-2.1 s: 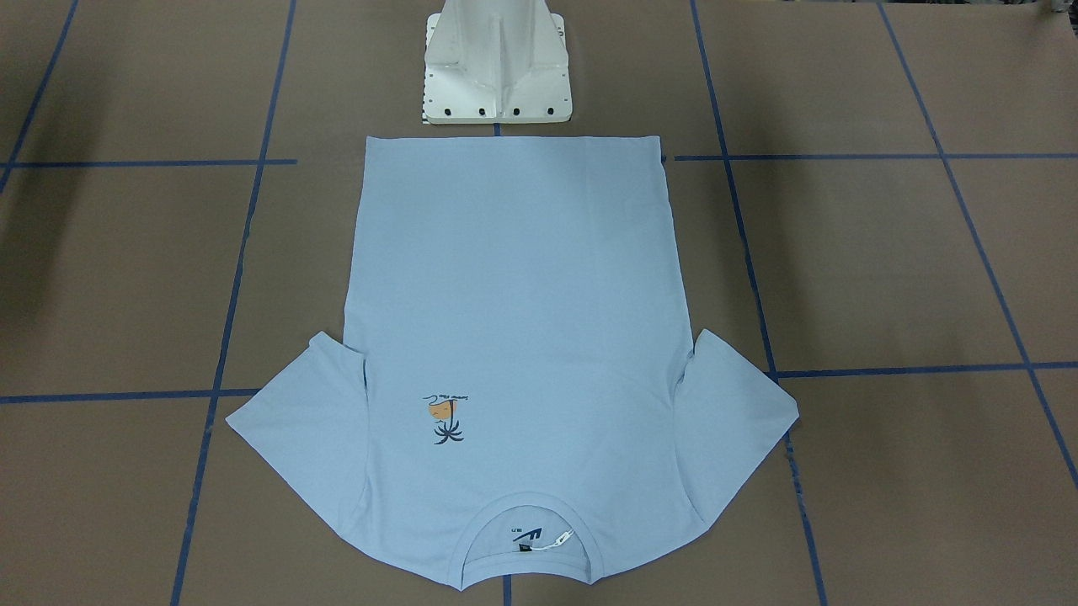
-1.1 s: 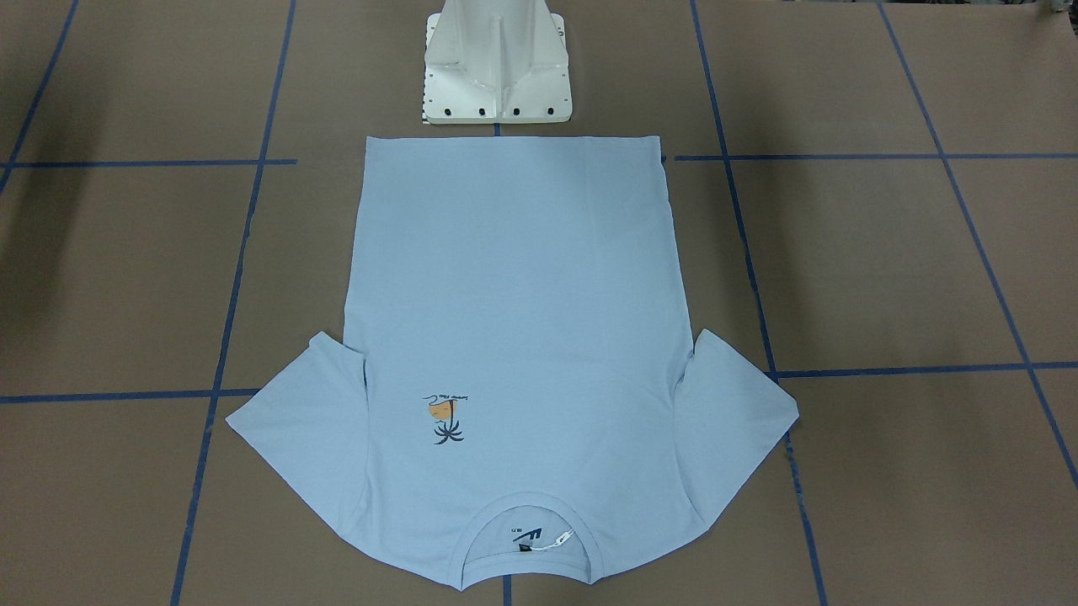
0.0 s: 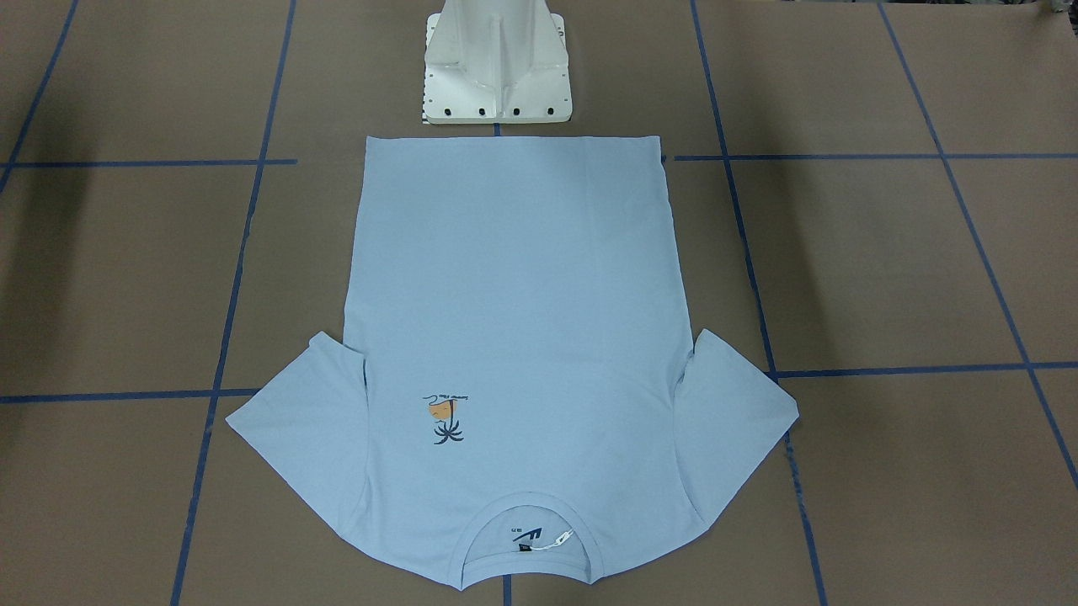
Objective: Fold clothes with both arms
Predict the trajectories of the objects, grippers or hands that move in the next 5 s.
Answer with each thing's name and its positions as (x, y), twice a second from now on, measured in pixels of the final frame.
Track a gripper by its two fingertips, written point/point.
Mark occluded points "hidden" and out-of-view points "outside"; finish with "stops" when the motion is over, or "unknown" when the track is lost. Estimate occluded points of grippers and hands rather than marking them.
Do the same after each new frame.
robot's right gripper: outside outside outside outside (157, 391)/(88, 406) (247, 420)/(194, 430) (258, 429)/(215, 437) (261, 426)/(225, 432) (251, 428)/(241, 430) (264, 430)/(263, 430) (333, 413)/(332, 413)

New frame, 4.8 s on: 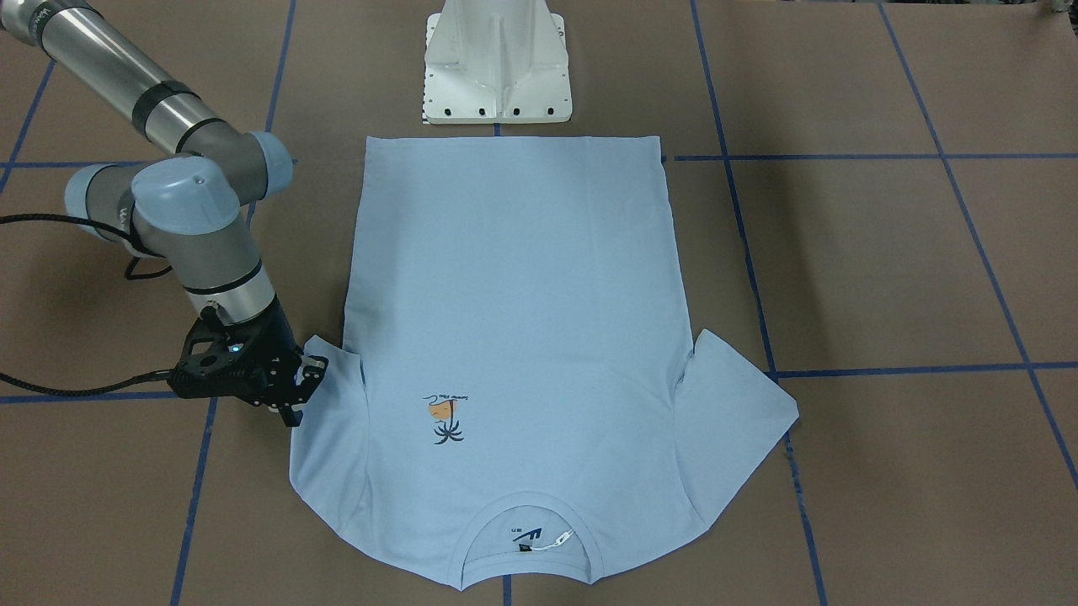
robot's left gripper: outside outside outside outside outside (1045, 330)/(980, 313) (896, 373)/(850, 367) (822, 404)/(784, 402) (819, 422)/(784, 421) (811, 423)/(776, 422) (798, 417)/(768, 416)
robot's right gripper: (294, 424)/(293, 424) (388, 400)/(388, 400) (444, 388)/(432, 387) (484, 384)/(420, 386) (400, 404)/(317, 415) (201, 407)/(105, 432) (62, 396)/outside (53, 395)/outside stops

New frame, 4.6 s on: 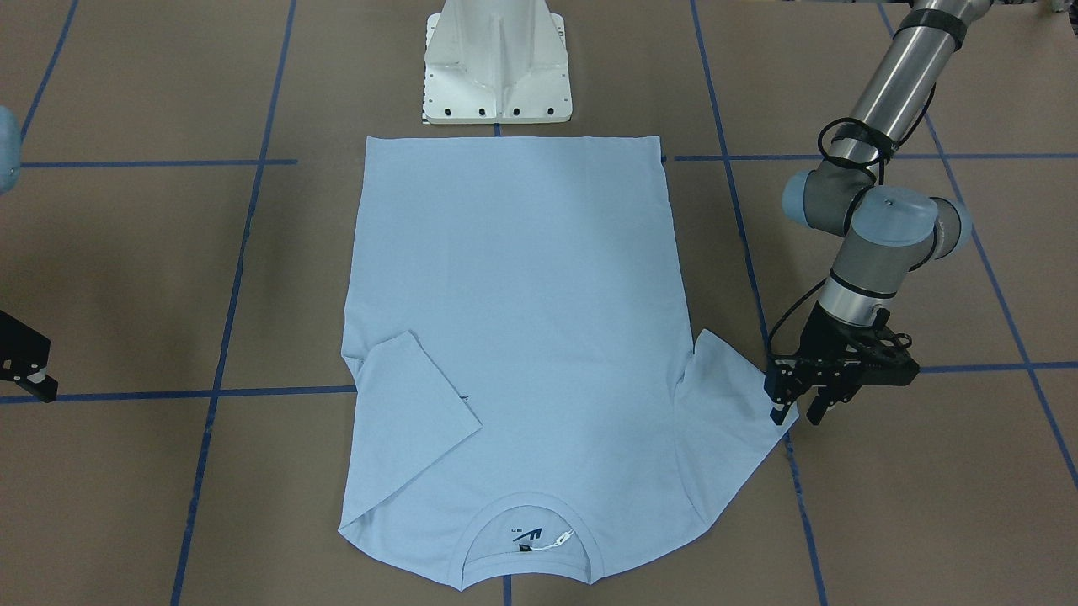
robot's left gripper: (808, 421)/(774, 421) (795, 416)/(768, 415) (780, 415)/(769, 415) (694, 390)/(693, 390) (623, 385)/(622, 385) (622, 402)/(620, 402) (624, 381)/(589, 380) (666, 303)/(604, 290) (700, 228)/(642, 216) (672, 167)/(628, 164) (664, 145)/(635, 146)
robot's right gripper: (50, 395)/outside (50, 394)/outside (51, 393)/outside (51, 392)/outside (53, 391)/outside (59, 389)/outside (116, 361)/(26, 392) (252, 274)/(178, 287) (335, 204)/(279, 208) (362, 149)/(322, 150) (373, 137)/(334, 138)

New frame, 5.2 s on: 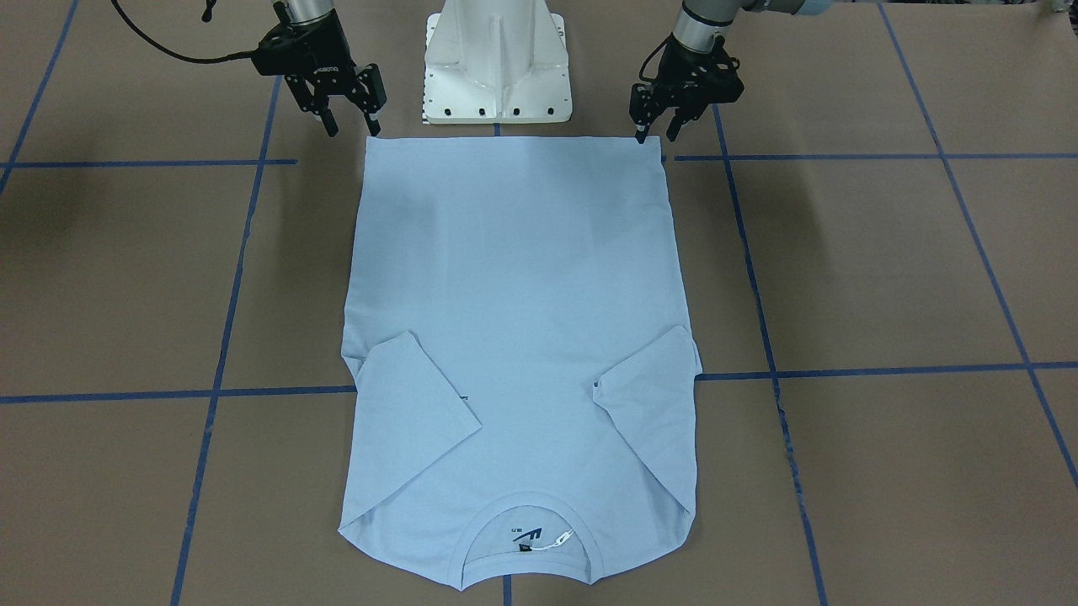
light blue T-shirt: (519, 360) (519, 360) (519, 360) (519, 360) (519, 360) (519, 360) (519, 360) (519, 360) (519, 360) (519, 360) (519, 328)
robot's left gripper: (667, 143)/(638, 144) (667, 145)/(642, 147) (667, 147)/(644, 149) (662, 147)/(645, 148) (656, 147)/(649, 148) (653, 146)/(651, 147) (647, 144)/(647, 144) (642, 142)/(641, 142) (642, 143)/(641, 143) (642, 142)/(641, 142) (637, 135)/(637, 135)
robot's right gripper: (376, 136)/(337, 137) (379, 136)/(339, 137) (381, 134)/(341, 135) (383, 133)/(343, 134) (385, 131)/(344, 133) (386, 129)/(347, 131) (396, 134)/(375, 133) (389, 147)/(366, 144) (382, 149)/(358, 145) (380, 149)/(366, 147) (375, 143)/(374, 143)

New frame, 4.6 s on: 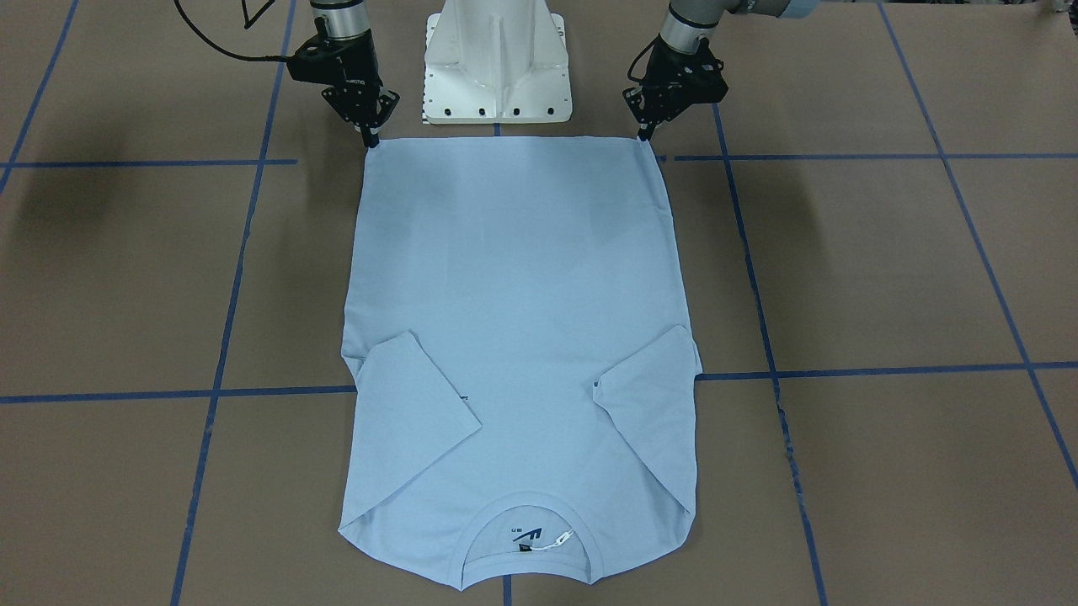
light blue T-shirt: (519, 360) (519, 314) (519, 268) (520, 243) (525, 279) (529, 298) (532, 316) (535, 333) stops
robot's left gripper: (641, 142)/(641, 142) (634, 119)/(633, 119) outside (649, 11)/(649, 11) (703, 141)/(702, 141) (712, 273)/(712, 273) (719, 361)/(719, 361) (719, 369)/(718, 369) (724, 354)/(698, 353) (717, 273)/(660, 265) (707, 252)/(664, 247)
robot's right gripper: (376, 149)/(370, 148) (371, 131)/(370, 131) (342, 49)/(341, 48) (341, 53)/(340, 53) (344, 167)/(343, 166) (345, 308)/(344, 308) (358, 367)/(357, 366) (362, 371)/(360, 371) (387, 370)/(350, 366) (403, 363)/(336, 358) (403, 362)/(336, 358)

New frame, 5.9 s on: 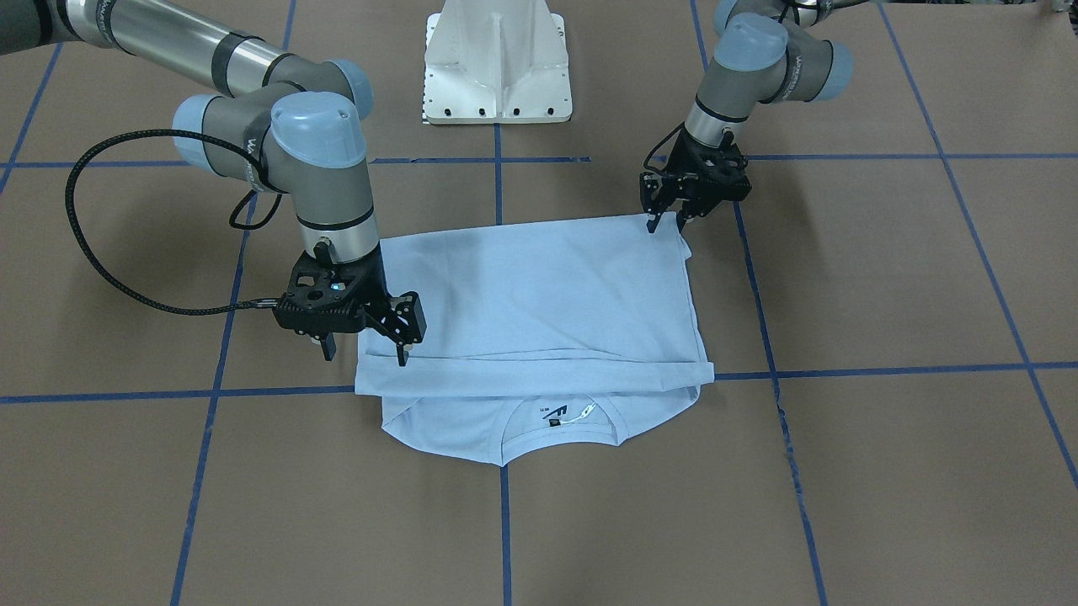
light blue T-shirt: (536, 335) (543, 332) (560, 333) (596, 343) (619, 374) (643, 405) (660, 428) stops
robot's left gripper: (675, 235)/(647, 232) (663, 232)/(662, 232) (697, 240)/(696, 240) (772, 317)/(771, 317) (817, 460)/(816, 459) (824, 524)/(813, 523) (847, 501)/(776, 490) (847, 489)/(774, 476) stops
robot's right gripper: (401, 363)/(335, 358) (401, 362)/(334, 358) (400, 363)/(334, 358) (402, 362)/(335, 357) (410, 360)/(344, 357) (422, 352)/(355, 350) (478, 350)/(421, 340) (517, 343)/(474, 328) (519, 338)/(486, 325) (512, 335)/(483, 323) (501, 328)/(499, 328)

